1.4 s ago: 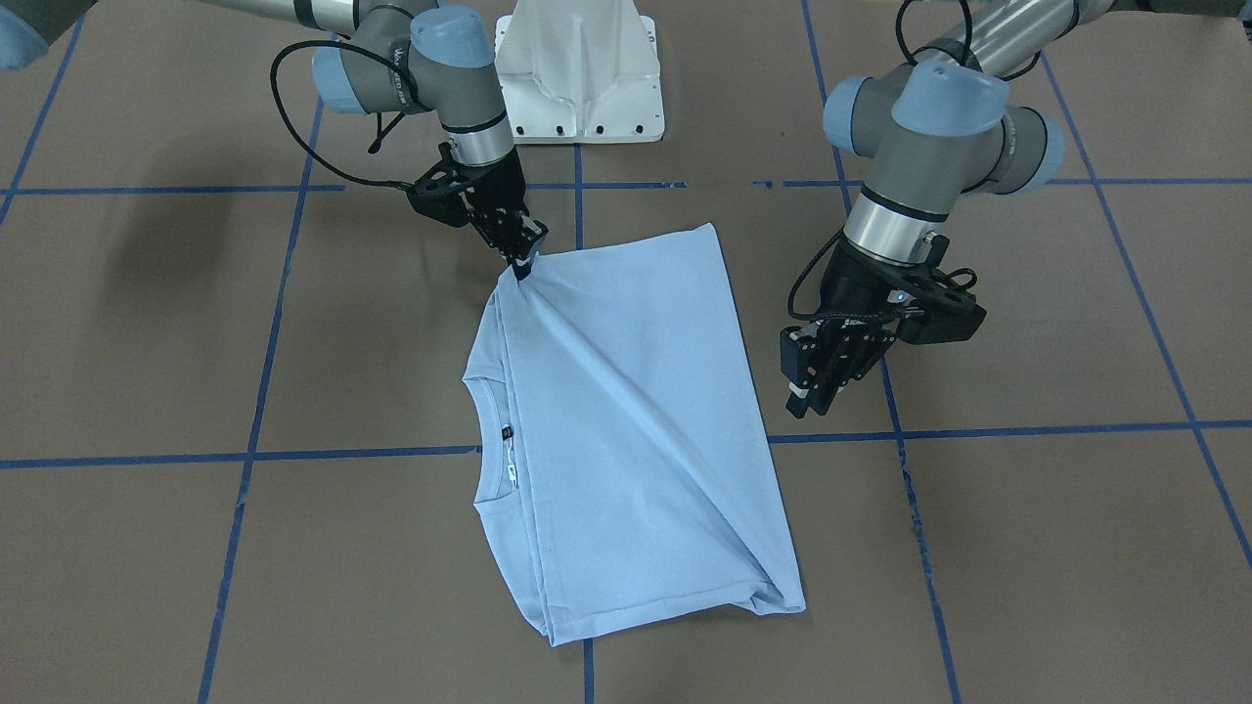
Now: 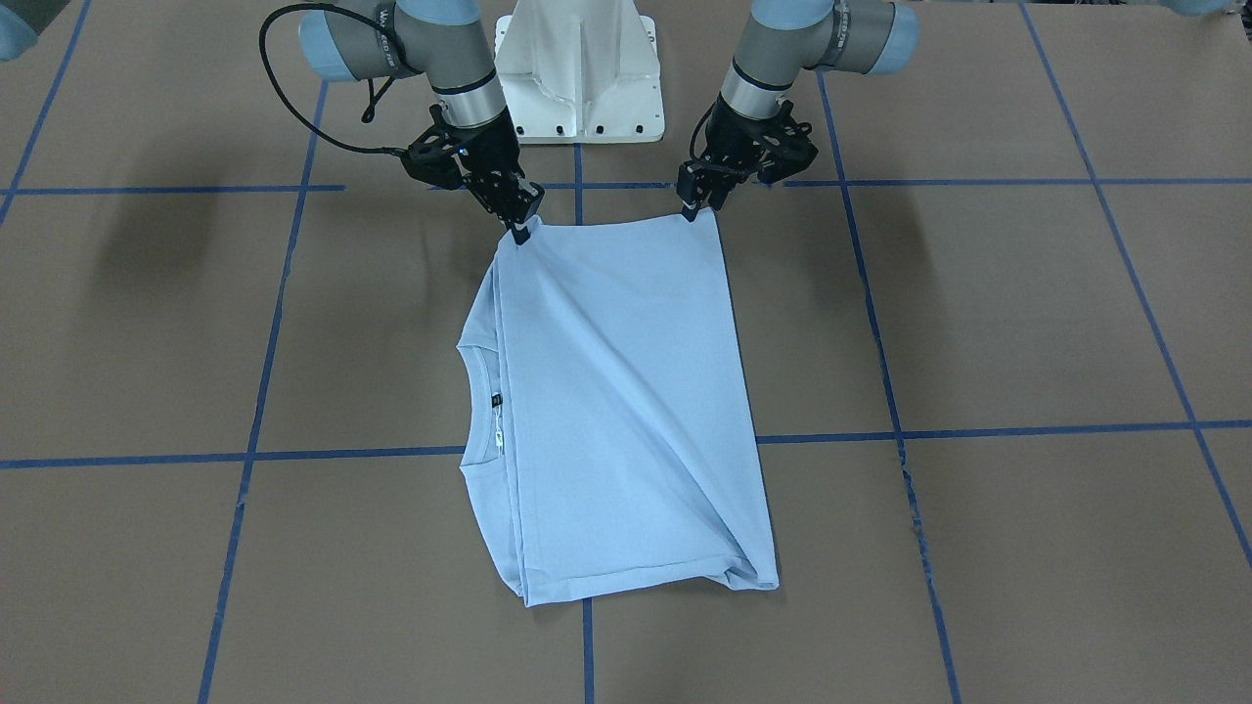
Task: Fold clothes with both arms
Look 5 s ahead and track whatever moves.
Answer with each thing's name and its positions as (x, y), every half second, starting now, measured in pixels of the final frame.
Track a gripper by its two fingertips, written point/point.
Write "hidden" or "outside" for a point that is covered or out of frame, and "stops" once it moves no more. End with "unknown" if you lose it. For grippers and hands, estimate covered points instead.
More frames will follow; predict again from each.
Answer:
light blue t-shirt: (614, 413) (614, 413) (604, 392) (586, 355) (579, 354) (576, 362) (580, 381) (585, 399) stops
robot's left gripper: (710, 214)/(686, 224) (709, 212)/(688, 222) (696, 217)/(695, 217) (674, 173)/(673, 173) (648, 122)/(648, 122) (670, 226)/(670, 227) (696, 330)/(695, 330) (762, 477)/(752, 479) (845, 489)/(801, 494) (1065, 434)/(1012, 424) outside
robot's right gripper: (523, 244)/(521, 244) (522, 244)/(521, 244) (523, 243)/(521, 243) (505, 198)/(504, 197) (484, 161)/(483, 160) (487, 279)/(486, 278) (503, 385)/(502, 383) (499, 517)/(471, 501) (368, 560)/(303, 532) (42, 527)/outside outside

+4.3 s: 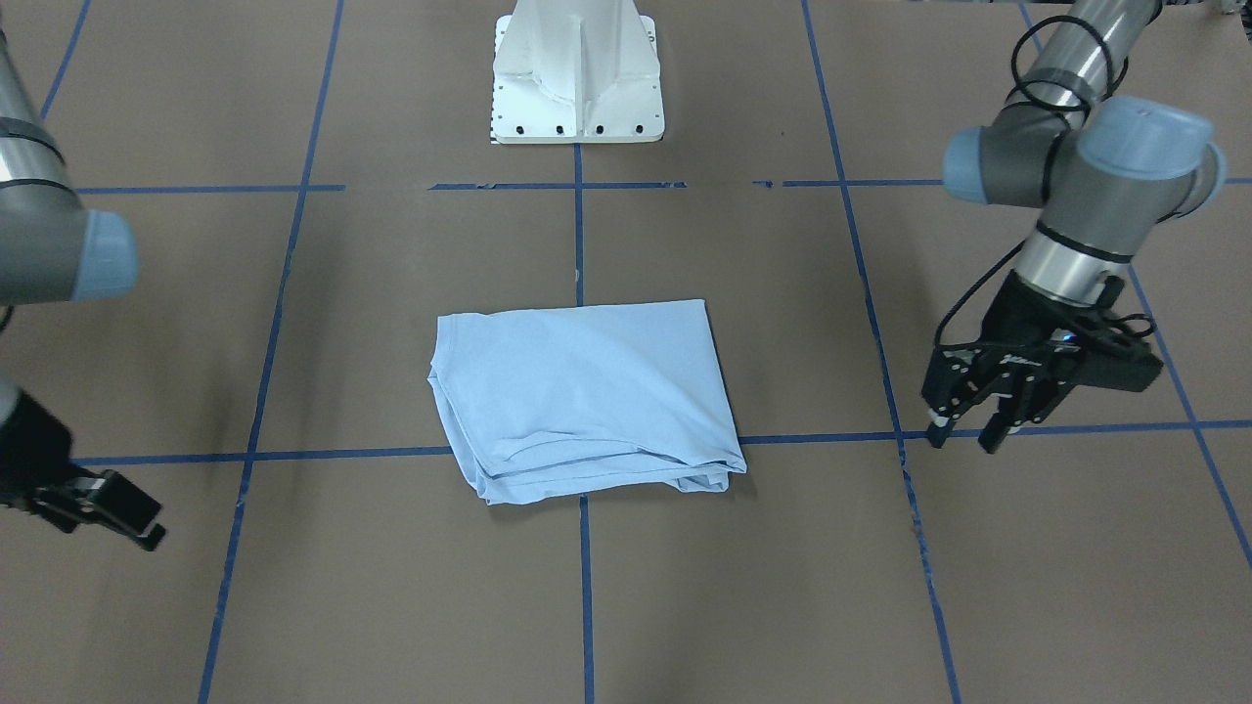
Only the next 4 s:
robot's left gripper: (982, 452)/(932, 447) outside/(1197, 382) outside outside outside outside outside outside outside
robot's right gripper: (163, 545)/(88, 529) outside outside outside outside outside outside stops

